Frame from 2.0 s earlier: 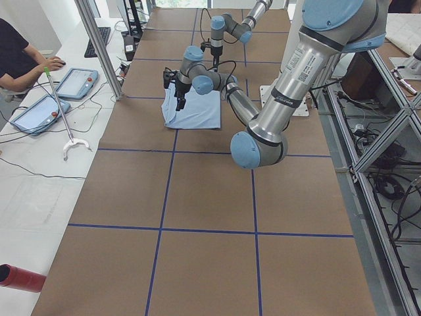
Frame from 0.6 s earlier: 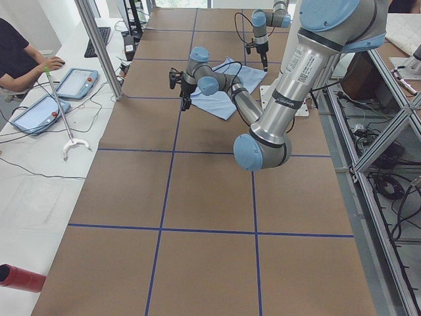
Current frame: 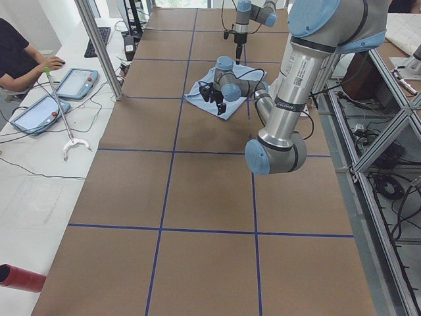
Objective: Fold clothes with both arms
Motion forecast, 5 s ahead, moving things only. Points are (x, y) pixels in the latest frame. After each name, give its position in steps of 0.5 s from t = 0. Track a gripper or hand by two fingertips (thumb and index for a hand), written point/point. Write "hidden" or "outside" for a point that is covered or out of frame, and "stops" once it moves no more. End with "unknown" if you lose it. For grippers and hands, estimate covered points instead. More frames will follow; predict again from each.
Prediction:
light blue cloth: (226, 88) (226, 88) (226, 88) (225, 88) (220, 93) (214, 98) (209, 102) (199, 103) (192, 104) stops
robot's left gripper: (217, 115)/(211, 103) (233, 118)/(225, 109) (231, 121)/(224, 113) (228, 119)/(227, 118) (221, 117)/(220, 117) (193, 121)/(193, 121) (164, 119)/(164, 119) (150, 116)/(150, 115) (146, 120)/(146, 114) (152, 126)/(152, 112) (166, 123)/(166, 109)
robot's right gripper: (239, 66)/(240, 61) (229, 60)/(231, 57) (228, 60)/(230, 56) (228, 60)/(230, 56) (228, 60)/(230, 56) (228, 60)/(230, 56) (227, 59)/(229, 55) (226, 59)/(229, 55) (224, 61)/(226, 56) (220, 69)/(219, 63) (216, 80)/(214, 72)

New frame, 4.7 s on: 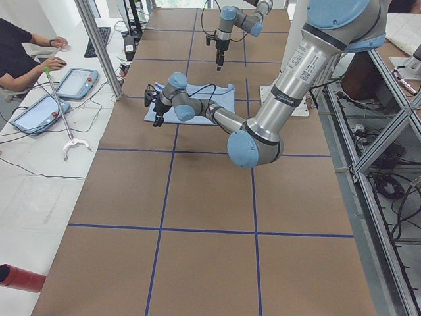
hand on the left: (60, 59)/(66, 63) (60, 59)/(66, 63) (59, 59)/(66, 63) (55, 60)/(60, 64) (49, 61)/(53, 65) (47, 61)/(50, 65) (50, 60)/(53, 64) (37, 75)/(40, 79) (33, 81)/(36, 84) (29, 85)/(33, 89) (26, 90)/(30, 93)
hand on the right: outside outside outside outside outside outside (101, 13)/(98, 18) outside outside outside (58, 21)/(65, 23)
robot's left gripper: (157, 126)/(157, 112) (171, 123)/(171, 108) (176, 123)/(176, 108) (178, 123)/(177, 109) (178, 123)/(178, 109) (179, 124)/(179, 110) (181, 125)/(180, 111) (183, 125)/(183, 111) stops
robot's right gripper: (218, 73)/(217, 66) (216, 85)/(213, 76) (220, 94)/(215, 85) (222, 95)/(218, 86) (223, 95)/(218, 85) (224, 95)/(219, 85) (225, 96)/(221, 86) (226, 94)/(222, 85) stops

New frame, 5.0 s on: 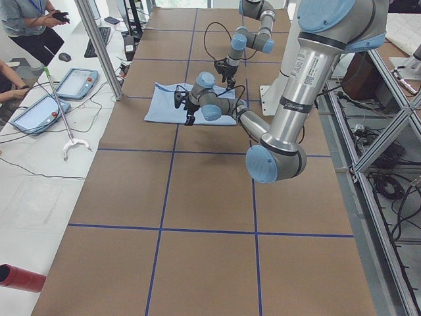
hand on the right: (58, 20)/(65, 23) (61, 24)/(67, 29) (64, 28)/(69, 34) (67, 32)/(71, 40) (57, 50)/(60, 54) outside outside outside outside outside outside
robot's right gripper: (227, 91)/(224, 85) (227, 91)/(225, 88) (228, 91)/(226, 88) (228, 89)/(228, 89) (229, 85)/(229, 85) (229, 83)/(229, 83) (225, 79)/(225, 79) (223, 79)/(224, 74) (216, 84)/(217, 75) (214, 87)/(214, 78) (214, 87)/(214, 78)

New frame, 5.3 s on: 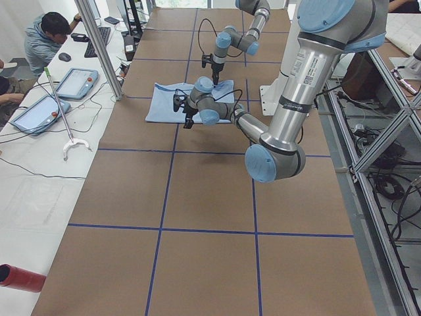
hand on the left: (22, 94)/(26, 97) (22, 94)/(26, 97) (22, 94)/(26, 97) (22, 94)/(26, 97) (22, 94)/(26, 97) (22, 94)/(26, 97) (22, 94)/(26, 97) (22, 94)/(26, 97) (22, 93)/(26, 96) (22, 93)/(26, 96) (22, 82)/(25, 85)
robot's left gripper: (185, 128)/(184, 114) (185, 127)/(184, 113) (185, 126)/(184, 112) (185, 126)/(184, 112) (185, 126)/(184, 112) (185, 127)/(184, 113) (185, 127)/(184, 113) (185, 127)/(184, 113) (185, 126)/(184, 112) (185, 125)/(184, 111) (194, 124)/(191, 110)
robot's right gripper: (214, 87)/(214, 78) (214, 87)/(213, 78) (211, 83)/(210, 74) (205, 78)/(205, 69) (201, 80)/(197, 70) (203, 87)/(197, 77) (203, 88)/(197, 79) (203, 88)/(197, 78) (201, 84)/(195, 75) (199, 81)/(194, 72) (205, 76)/(199, 68)

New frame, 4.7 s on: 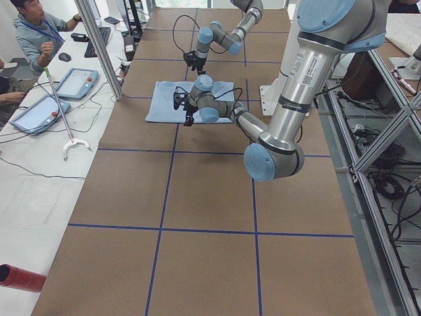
hand on the left: (22, 93)/(26, 95) (21, 75)/(25, 78) (21, 58)/(25, 61) (15, 36)/(20, 41) (16, 55)/(18, 61) (21, 94)/(19, 103) outside outside outside outside outside
hand on the right: (50, 43)/(53, 45) (56, 47)/(61, 51) (63, 52)/(68, 56) (65, 53)/(71, 58) (59, 55)/(62, 60) (50, 56)/(50, 62) (47, 51)/(48, 55) (43, 47)/(46, 49) (53, 49)/(58, 52) (65, 52)/(71, 57) (66, 53)/(72, 57)
robot's left gripper: (187, 125)/(186, 111) (202, 123)/(197, 109) (228, 122)/(221, 110) (239, 124)/(232, 114) (239, 124)/(233, 116) (238, 124)/(233, 117) (238, 123)/(233, 116) (238, 123)/(233, 117) (236, 121)/(235, 118) (236, 118)/(235, 118) (237, 113)/(237, 112)
robot's right gripper: (200, 80)/(194, 71) (208, 73)/(203, 65) (214, 69)/(212, 62) (217, 71)/(216, 64) (218, 71)/(216, 64) (218, 71)/(216, 65) (218, 72)/(216, 65) (218, 72)/(216, 65) (218, 71)/(216, 65) (218, 71)/(216, 64) (224, 76)/(225, 70)

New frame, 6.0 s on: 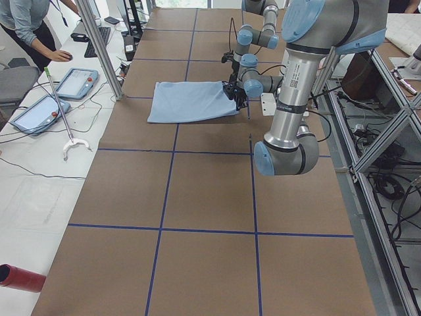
hand on the right: (66, 53)/(72, 57) (66, 53)/(72, 57) (66, 53)/(72, 57) (66, 53)/(72, 57) (66, 53)/(72, 57) (66, 53)/(72, 57) (66, 53)/(72, 57) (66, 22)/(72, 26) (66, 5)/(72, 8) (66, 3)/(71, 6) (66, 1)/(70, 5)

